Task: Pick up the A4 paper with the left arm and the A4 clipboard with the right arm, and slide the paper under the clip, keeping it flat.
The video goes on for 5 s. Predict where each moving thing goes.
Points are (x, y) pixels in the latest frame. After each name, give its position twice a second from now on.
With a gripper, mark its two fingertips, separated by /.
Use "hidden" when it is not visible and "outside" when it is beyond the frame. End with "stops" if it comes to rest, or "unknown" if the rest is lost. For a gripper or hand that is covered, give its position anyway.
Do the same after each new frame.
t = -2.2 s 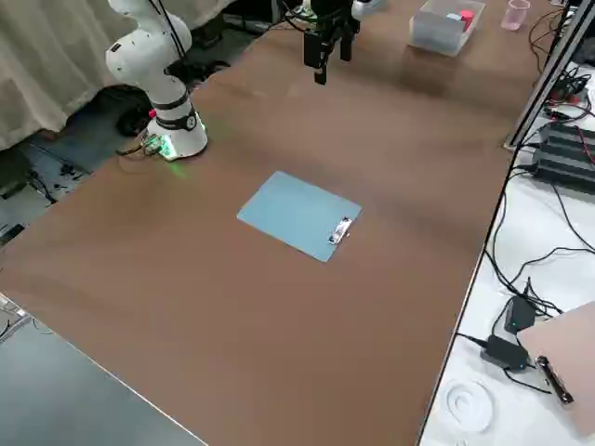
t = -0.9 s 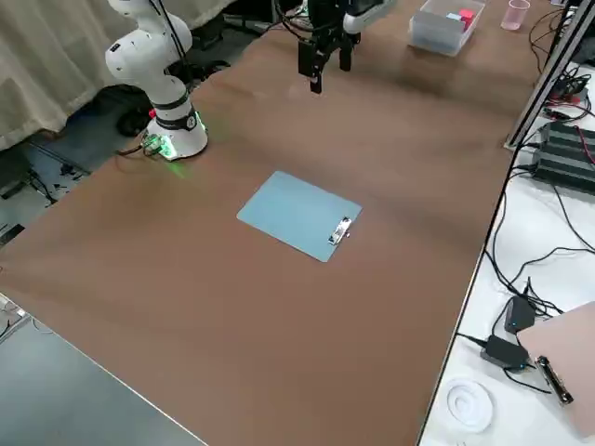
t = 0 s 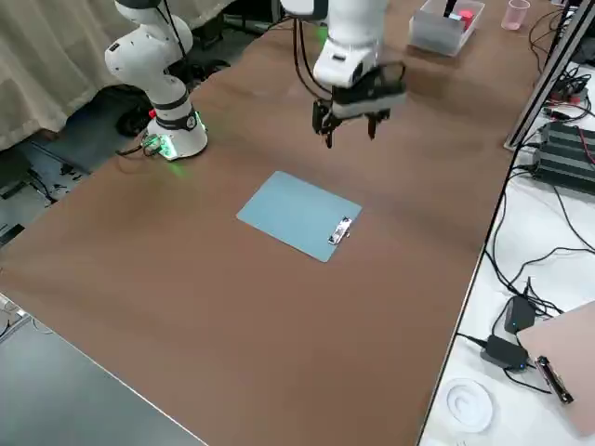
white A4 paper sheet: (438, 29) (438, 29) (438, 29) (439, 29) (441, 26) (443, 17) (446, 7) (446, 3) (445, 5) stops
robot's left gripper: (446, 14)/outside (436, 26)/(442, 13) (434, 26)/(438, 19) (436, 23)/(436, 23) (443, 10)/(443, 10) outside outside outside outside stops
robot's right gripper: (330, 144)/(369, 136) (331, 188)/(367, 189) (333, 204)/(365, 209) (330, 220)/(360, 227) (330, 224)/(359, 232) (330, 226)/(358, 234) (330, 228)/(358, 236) (330, 228)/(357, 236) stops

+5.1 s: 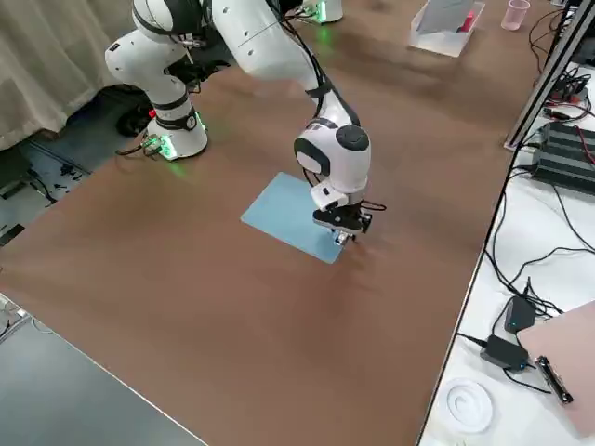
light blue clipboard: (304, 217) (301, 221) (300, 219) (310, 197) (319, 175) (340, 151) (369, 124) (392, 103) stops
robot's right gripper: (334, 230)/(353, 236) (339, 232)/(351, 235) (341, 232)/(351, 235) (344, 226)/(349, 227) (357, 209)/(358, 209) (398, 176)/(400, 176) (429, 141)/(431, 142) (439, 123)/(441, 123) (434, 105)/(435, 105) (430, 114)/(432, 114) (432, 114)/(434, 114)

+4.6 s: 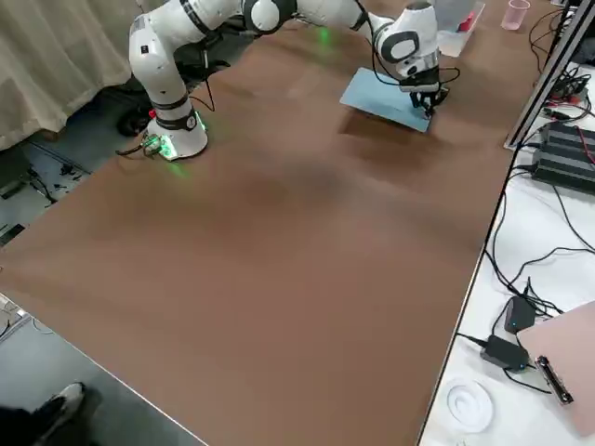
white A4 paper sheet: (450, 7) (450, 8) (450, 9) (450, 9) (450, 9) (450, 9) (450, 11) (445, 12) (434, 15) (423, 27) (412, 45)
robot's left gripper: outside outside outside outside outside outside outside outside outside outside (424, 14)/(424, 14)
robot's right gripper: (431, 114)/(433, 114) (432, 116)/(434, 116) (430, 116)/(432, 115) (426, 116)/(436, 116) (420, 115)/(442, 114) (417, 117)/(439, 117) (411, 112)/(433, 113) (420, 94)/(446, 92) (426, 86)/(456, 80) (405, 80)/(432, 65) (366, 71)/(385, 52)

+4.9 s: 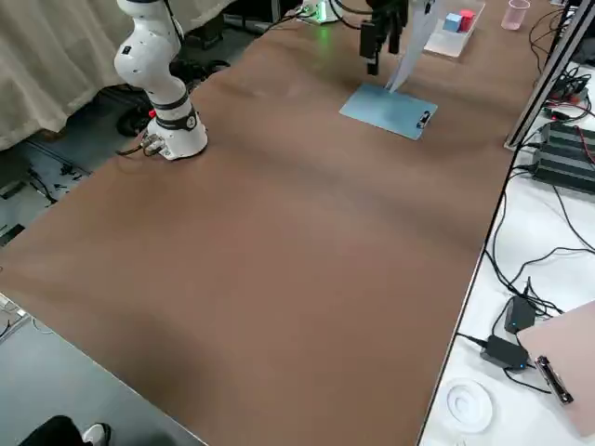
white A4 paper sheet: (414, 42) (407, 57) (404, 69) (408, 73) (423, 70) (435, 69) (423, 82) (412, 95) (403, 97) (394, 99) (391, 100)
robot's left gripper: (427, 11)/(426, 11) (419, 22)/(418, 22) (409, 39)/(409, 39) (407, 44)/(406, 44) (428, 33)/(427, 33) (449, 31)/(449, 31) (431, 55)/(431, 55) (400, 69)/(399, 69) (391, 73)/(390, 73) (378, 74)/(378, 74) (364, 78)/(364, 78)
robot's right gripper: (373, 74)/(393, 55) (352, 74)/(373, 56) (341, 83)/(363, 62) (340, 86)/(360, 63) (337, 87)/(356, 66) (334, 93)/(353, 72) stops

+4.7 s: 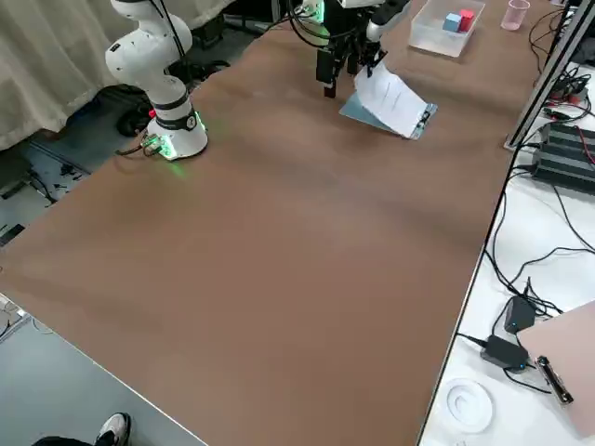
robot's left gripper: (370, 75)/(370, 75) (364, 78)/(364, 78) (370, 76)/(370, 76) (374, 76)/(374, 76) (374, 76)/(374, 76) (376, 77)/(376, 77) (380, 77)/(373, 76) (390, 71)/(367, 69) (410, 36)/(386, 34) (430, 17)/(409, 13) outside

